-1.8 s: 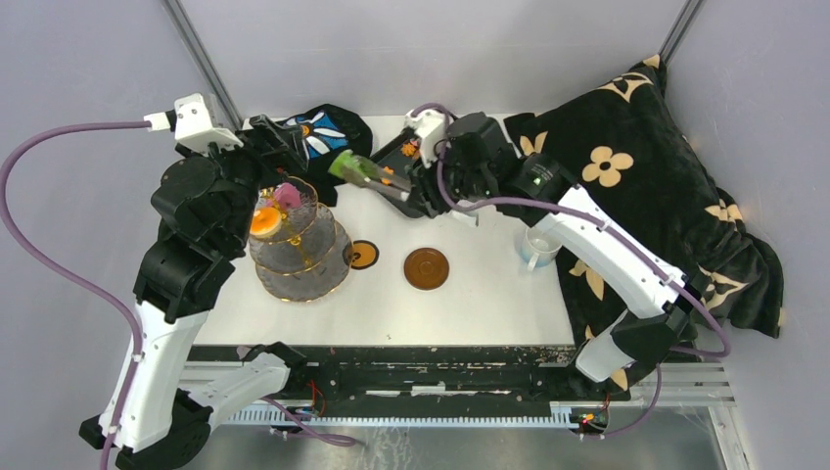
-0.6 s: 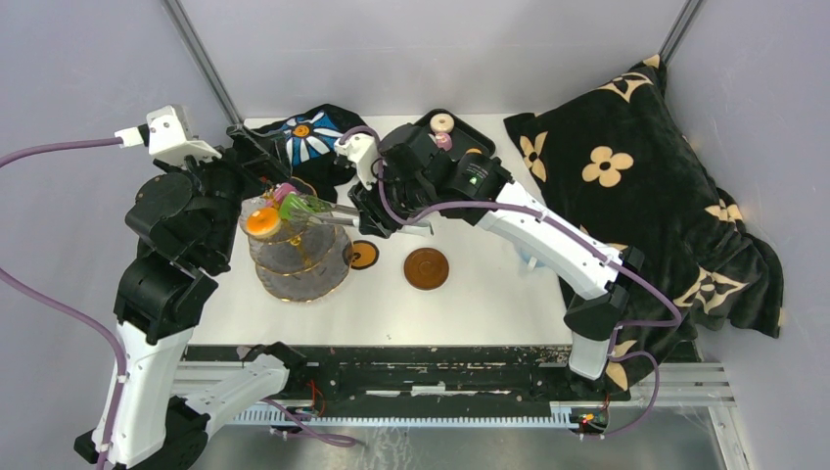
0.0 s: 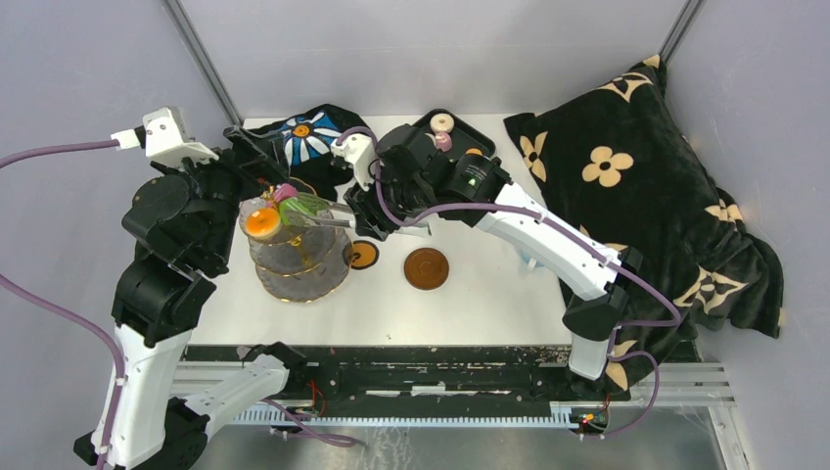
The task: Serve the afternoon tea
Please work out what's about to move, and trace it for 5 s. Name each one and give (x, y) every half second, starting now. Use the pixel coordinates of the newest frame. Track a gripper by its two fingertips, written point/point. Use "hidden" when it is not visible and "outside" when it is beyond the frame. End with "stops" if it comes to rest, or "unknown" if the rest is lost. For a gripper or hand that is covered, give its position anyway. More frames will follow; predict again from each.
metal tongs with white handle: (359, 221) (359, 214) (423, 198) (421, 198) (416, 199) (416, 199) (416, 199) (413, 195) (391, 206) (360, 225) (341, 229)
orange fish-shaped cookie: hidden hidden (386, 175) (386, 175) (389, 177) (392, 178) (395, 180) (383, 168) (353, 177) (323, 200) hidden
right gripper: (349, 226)/(351, 212) (349, 223)/(353, 204) (415, 203)/(423, 191) (415, 201)/(426, 192) (410, 202)/(422, 194) (411, 203)/(423, 195) (411, 204)/(424, 196) (409, 201)/(419, 190) (385, 211)/(393, 200) (350, 230)/(356, 218) (335, 235)/(340, 223)

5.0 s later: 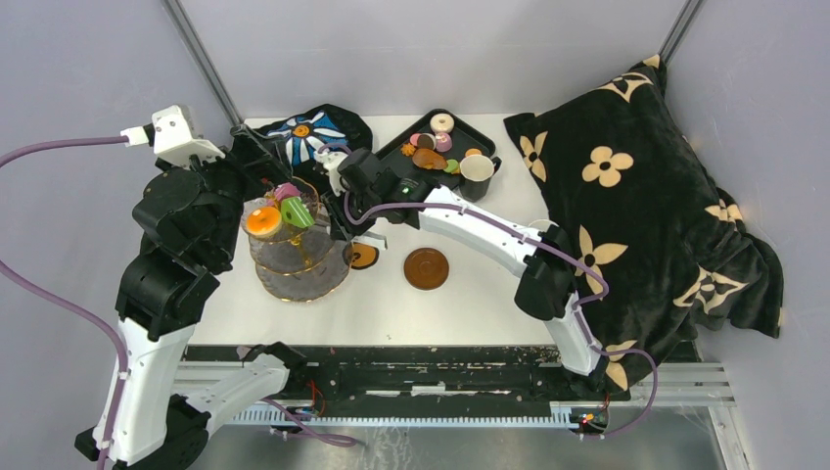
metal tongs with white handle: (340, 230) (341, 231) (346, 230) (371, 223) (427, 194) (458, 159) (451, 155) (441, 174) (443, 193) (471, 195) (484, 197)
brown croissant: (429, 158) (429, 158) (429, 158) (429, 158) (429, 158) (429, 158) (429, 158) (425, 168) (420, 177) stops
small chocolate cake: (425, 142) (425, 142) (425, 142) (425, 142) (425, 142) (425, 142) (425, 142) (404, 161) (384, 179) stops
dark mug with cream interior: (476, 175) (476, 175) (476, 175) (476, 175) (476, 175) (476, 176) (475, 178) (476, 180) (478, 182) (483, 182) (495, 180)
pink cupcake: (442, 142) (442, 142) (442, 142) (442, 142) (442, 142) (442, 142) hidden hidden hidden (415, 160) (415, 160)
left gripper: (290, 175)/(279, 182) (290, 175)/(279, 182) (289, 176)/(277, 183) (291, 175)/(279, 182) (299, 172)/(287, 179) (313, 169)/(301, 175) (320, 166)/(309, 172) stops
right gripper: (333, 235)/(338, 223) (334, 236)/(339, 223) (339, 236)/(344, 223) (366, 228)/(372, 217) (425, 201)/(435, 193) (453, 163)/(465, 160) (444, 157)/(457, 155) (434, 176)/(447, 172) (436, 193)/(448, 189) (465, 197)/(476, 195) (478, 199)/(490, 197)

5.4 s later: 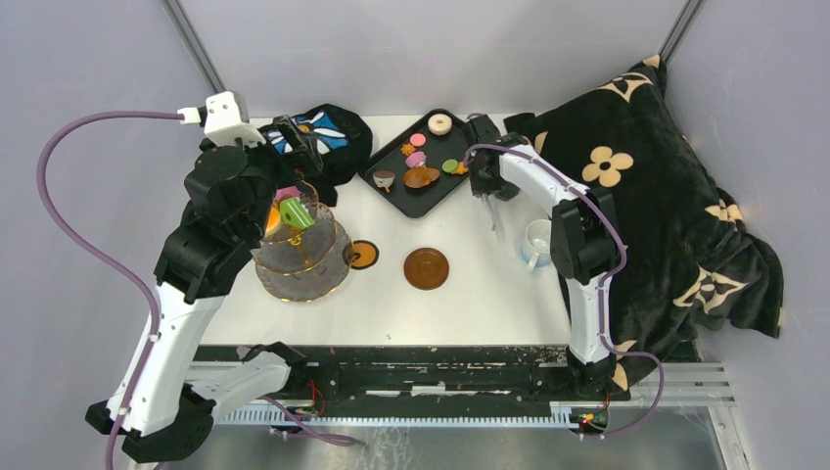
metal tongs with white handle: (485, 193) (486, 183) (477, 191) (463, 192) (466, 186) (445, 206) (435, 211) (432, 210) (437, 209) (438, 202) (434, 196)
right gripper: (480, 195)/(492, 192) (480, 182)/(492, 180) (472, 192)/(483, 188) (458, 195)/(469, 190) (461, 191)/(472, 186) (437, 210)/(448, 205) (428, 214)/(440, 209) (424, 213)/(436, 208) (429, 212)/(441, 206) (432, 205)/(444, 200) (430, 198)/(442, 193)

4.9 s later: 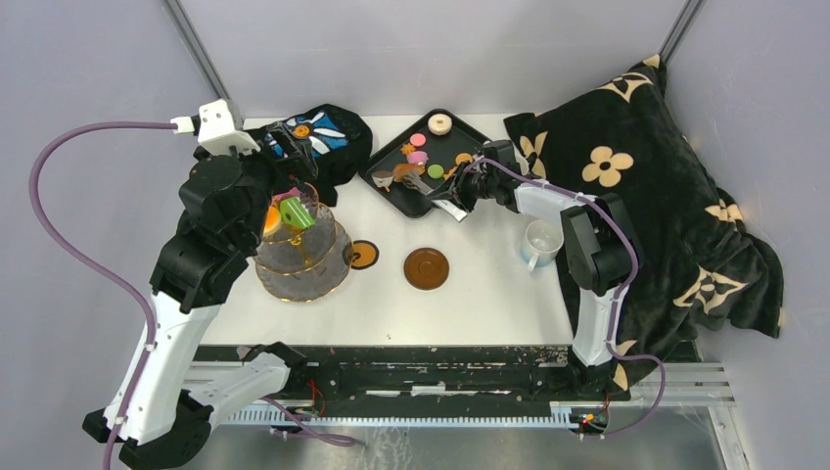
metal tongs with white handle: (433, 196) (438, 194) (430, 207) (410, 229) (387, 259) (373, 257) (350, 258) (338, 261) (334, 264) (331, 266) (331, 270)
brown croissant: (409, 171) (411, 167) (387, 179) (345, 205) (314, 243) (303, 244) (290, 245) (285, 246) stops
left gripper: (316, 174)/(305, 180) (316, 174)/(305, 180) (313, 176)/(302, 183) (310, 178)/(298, 184) (305, 180)/(293, 187) (305, 182)/(293, 188) (302, 184)/(289, 190) (300, 185)/(287, 192) stops
right gripper: (429, 199)/(441, 193) (434, 198)/(445, 192) (426, 212)/(435, 204) (408, 238)/(414, 225) (387, 269)/(392, 256) (372, 268)/(377, 255) (348, 266)/(355, 254) (336, 269)/(343, 257) (332, 272)/(339, 260) stops

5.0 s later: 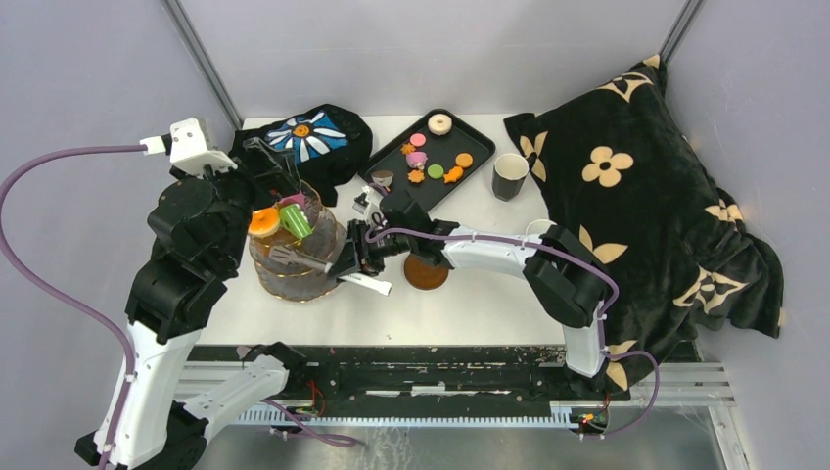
metal tongs with white handle: (331, 270) (344, 273) (370, 269) (418, 235) (448, 207) (424, 198) (409, 187) (407, 182) (413, 175) (420, 175) (427, 169)
left gripper: (297, 190)/(284, 196) (296, 191)/(283, 197) (296, 191)/(283, 197) (321, 184)/(308, 190) (343, 180)/(330, 185) (355, 184)/(341, 188) stops
right gripper: (328, 277)/(336, 265) (340, 283)/(349, 270) (367, 282)/(377, 269) (413, 245)/(423, 235) (444, 215)/(453, 206) (425, 204)/(430, 194) (413, 193)/(418, 183) (407, 188)/(412, 178) (412, 180)/(419, 170) (421, 180)/(427, 171) (426, 176)/(434, 167)

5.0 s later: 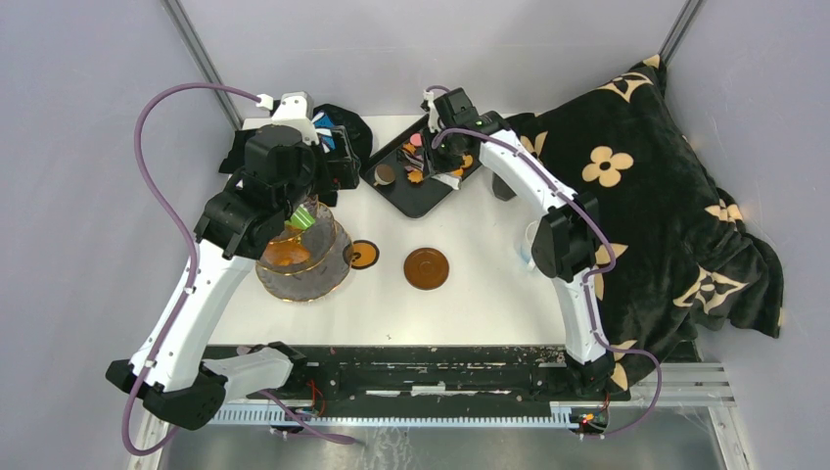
metal tongs with white handle: (428, 169) (413, 177) (407, 182) (405, 186) (407, 189) (418, 186) (411, 201) (391, 222) (376, 230) (366, 237) (367, 241)
small chocolate cake: (384, 175) (384, 175) (382, 175) (382, 174) (383, 174) (384, 167) (364, 180) (336, 201) (322, 211) (312, 221) (310, 233)
left gripper: (357, 184)/(342, 188) (357, 184)/(342, 188) (354, 184)/(339, 188) (353, 184)/(338, 188) (352, 185)/(338, 189) (351, 186)/(336, 190) (341, 188)/(327, 191) (333, 190)/(320, 193) stops
right gripper: (427, 175)/(434, 166) (410, 183)/(418, 174) (406, 188)/(415, 179) (402, 192)/(412, 183) (403, 194)/(414, 186) (416, 193)/(426, 184) (410, 209)/(418, 199) (388, 229)/(396, 218) (373, 237)/(381, 226) (363, 244)/(370, 233) (365, 249)/(373, 237)

